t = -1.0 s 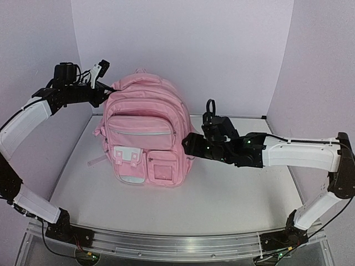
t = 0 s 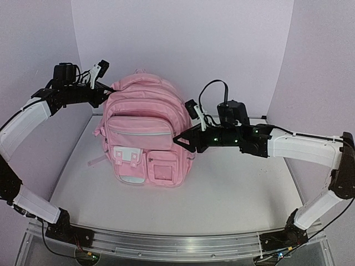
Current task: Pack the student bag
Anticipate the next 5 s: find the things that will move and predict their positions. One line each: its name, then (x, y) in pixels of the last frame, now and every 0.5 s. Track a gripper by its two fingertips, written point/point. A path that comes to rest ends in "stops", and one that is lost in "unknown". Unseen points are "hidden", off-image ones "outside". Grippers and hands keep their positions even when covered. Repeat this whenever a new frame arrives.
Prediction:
robot's right gripper: (174, 140)/(181, 136) (173, 140)/(175, 139) (178, 135)/(179, 134) (180, 112)/(180, 112) (173, 111)/(179, 110) (188, 123)/(190, 131) (181, 124)/(180, 132) (181, 124)/(181, 125) (181, 119)/(181, 119) (164, 109)/(164, 110) (139, 111)/(139, 111)

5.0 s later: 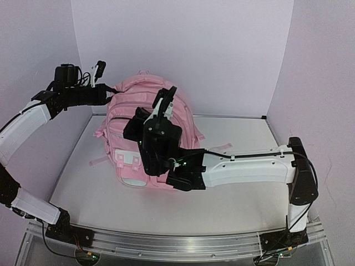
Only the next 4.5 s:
pink backpack: (150, 131) (158, 131) (165, 130) (172, 130) stops
robot's left gripper: (118, 94)/(118, 93) (124, 92)/(125, 92) (142, 93)/(143, 93) (142, 94)/(143, 94) (141, 94)/(142, 94) (140, 94)/(141, 94) (134, 93)/(142, 92) (99, 88)/(114, 84) (62, 115)/(78, 106) (52, 127)/(70, 120)
robot's right gripper: (139, 111)/(139, 111) (142, 112)/(142, 112) (170, 100)/(170, 100) (138, 108)/(138, 108) (133, 125)/(133, 125) (134, 138)/(137, 136) (128, 123)/(153, 110) (197, 81)/(223, 82) (262, 91)/(281, 99) (276, 118)/(295, 125)

